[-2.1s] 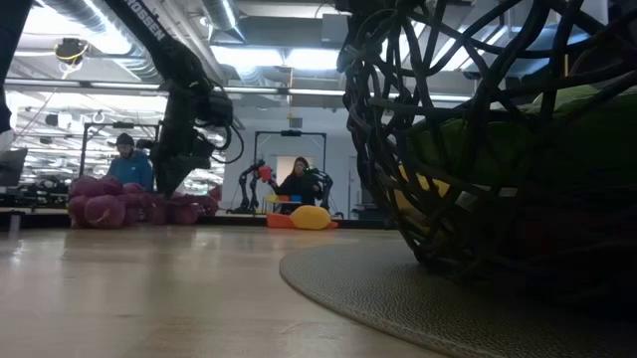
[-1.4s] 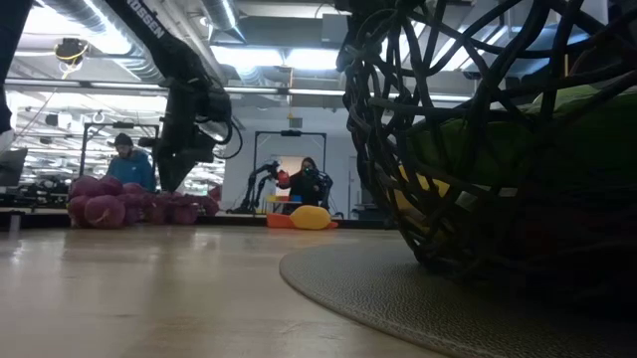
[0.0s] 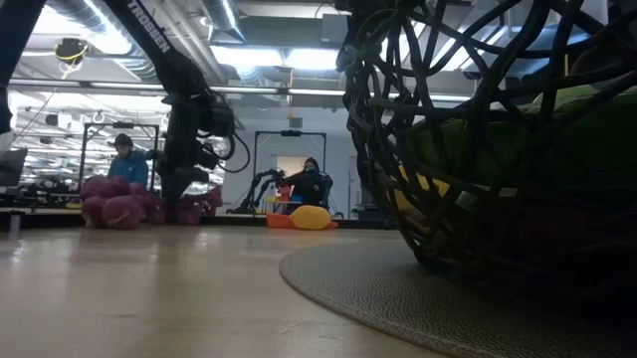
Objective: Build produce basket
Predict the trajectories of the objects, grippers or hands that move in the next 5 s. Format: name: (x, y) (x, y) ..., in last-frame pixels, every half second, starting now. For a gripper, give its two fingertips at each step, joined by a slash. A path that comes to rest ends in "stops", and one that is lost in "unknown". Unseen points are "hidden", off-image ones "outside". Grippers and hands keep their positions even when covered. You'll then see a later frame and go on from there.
purple grape bunch: (142, 202) (150, 197) (185, 167) (235, 108) (299, 33) (322, 9) (380, 17) (438, 25) (473, 42) (498, 48) (508, 52)
robot's left gripper: (169, 209)/(172, 211) (178, 198)/(178, 198) (220, 156)/(220, 156) (265, 86)/(265, 86) outside outside outside outside outside outside outside
robot's right gripper: (336, 60)/(338, 64) (338, 55)/(340, 60) (372, 34)/(372, 39) outside/(416, 4) outside outside outside outside outside outside outside

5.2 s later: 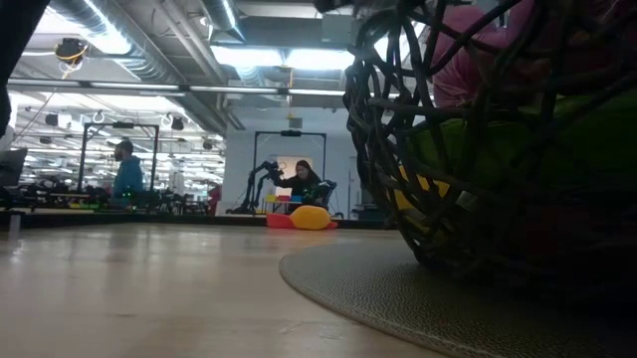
purple grape bunch: (513, 54) (513, 54) (495, 65) (466, 83) (448, 93) stops
robot's left gripper: outside outside (348, 7)/outside (347, 7)/outside (332, 23)/(337, 14) (303, 59)/(307, 53) (296, 99)/(297, 95) (299, 152)/(297, 150) (289, 193)/(287, 192) (295, 199)/(293, 198) (286, 216)/(284, 215)
robot's right gripper: outside outside outside (575, 72)/(546, 89) outside outside (420, 6)/(417, 16) (414, 48)/(414, 53) (412, 53)/(414, 58) stops

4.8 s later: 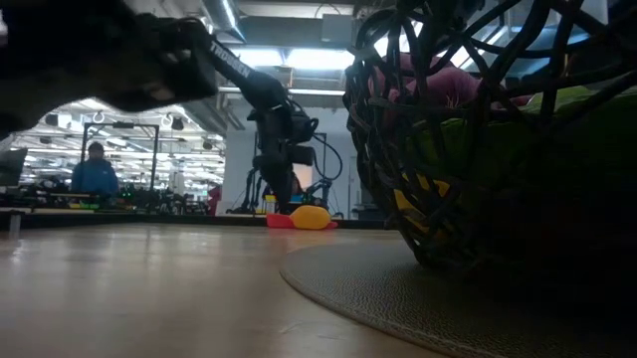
red chili pepper: (299, 222) (299, 222) (300, 222) (300, 222) (292, 211) (292, 192) (319, 136) (363, 66) hidden hidden hidden
robot's left gripper: (289, 210)/(287, 209) (288, 219)/(287, 219) (285, 225)/(283, 225) (285, 227)/(285, 227) (281, 215)/(281, 215) (283, 188)/(283, 188) (308, 134)/(308, 134) (342, 50)/(342, 50) outside outside outside
robot's right gripper: (409, 52)/(412, 58) (410, 52)/(412, 58) (409, 52)/(412, 58) (409, 52)/(412, 58) (410, 52)/(412, 58) (417, 46)/(418, 51) (428, 30)/(429, 35) (441, 21)/(441, 26) (447, 0)/(445, 10) (448, 0)/(445, 10) outside

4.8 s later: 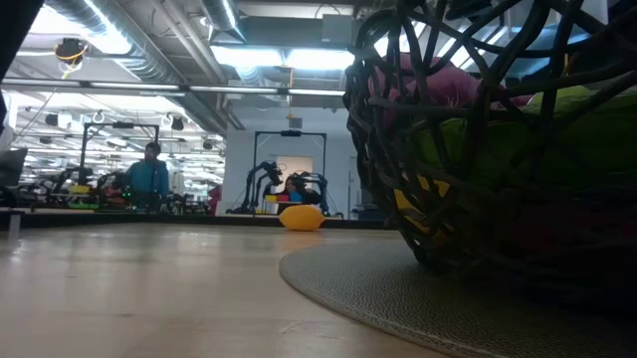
red chili pepper: hidden hidden (508, 2) (538, 16) (524, 61) (520, 70) stops
robot's left gripper: outside outside outside outside outside outside (348, 51)/(353, 47) (309, 99)/(312, 97) (291, 113)/(293, 111) (311, 121)/(311, 118) (308, 155)/(308, 152)
robot's right gripper: outside/(447, 7) outside outside outside outside outside outside outside (413, 36)/(411, 45) (403, 63)/(402, 70) (409, 65)/(406, 72)

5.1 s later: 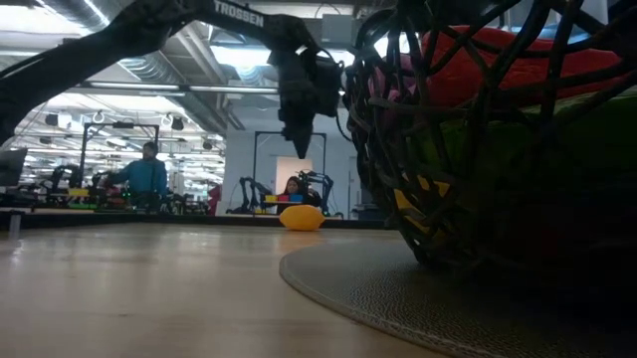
yellow lemon: (302, 218) (302, 218) (302, 218) (302, 218) (302, 218) (302, 218) (292, 217) (290, 217) (290, 217) (292, 184) (302, 124)
robot's left gripper: (306, 155)/(306, 152) (303, 161)/(303, 158) (304, 167)/(305, 163) (305, 167)/(307, 164) (310, 174)/(313, 162) (311, 205)/(312, 197) (305, 211)/(309, 205) (298, 228)/(303, 222) (297, 228)/(300, 227) (296, 210)/(298, 207) (314, 131)/(313, 124)
robot's right gripper: (412, 71)/(409, 79) (414, 97)/(412, 103) (414, 97)/(412, 103) (414, 97)/(412, 103) (414, 97)/(412, 103) (414, 97)/(412, 103) (414, 97)/(412, 103) (414, 97)/(412, 103) (414, 97)/(412, 103) (414, 97)/(412, 103) (406, 94)/(404, 100)

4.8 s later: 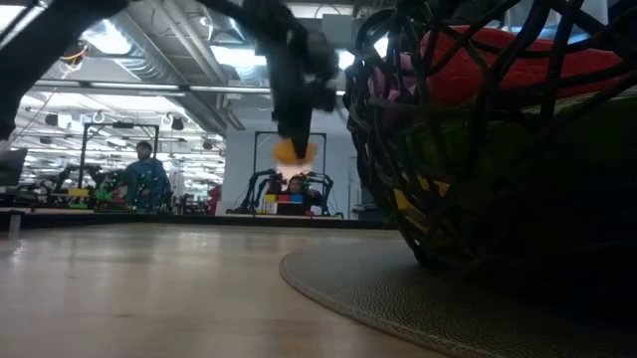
purple grape bunch: (448, 93) (448, 93) (448, 93) (448, 93) (448, 93) (448, 93) (447, 94) (445, 96) (442, 99) (439, 101) (436, 103)
yellow lemon: (295, 151) (321, 82) (368, 24) hidden (527, 18) (530, 29) (532, 41) (530, 45) (529, 49) (527, 52) (522, 56)
robot's left gripper: (305, 164)/(305, 159) (331, 94)/(330, 84) outside outside outside (588, 42)/outside (578, 66)/(614, 13) (577, 67)/(615, 9) (575, 70)/(614, 11) (565, 77)/(598, 22) (565, 77)/(598, 21)
robot's right gripper: (412, 96)/(411, 102) (407, 62)/(403, 72) outside outside outside outside outside outside outside outside outside

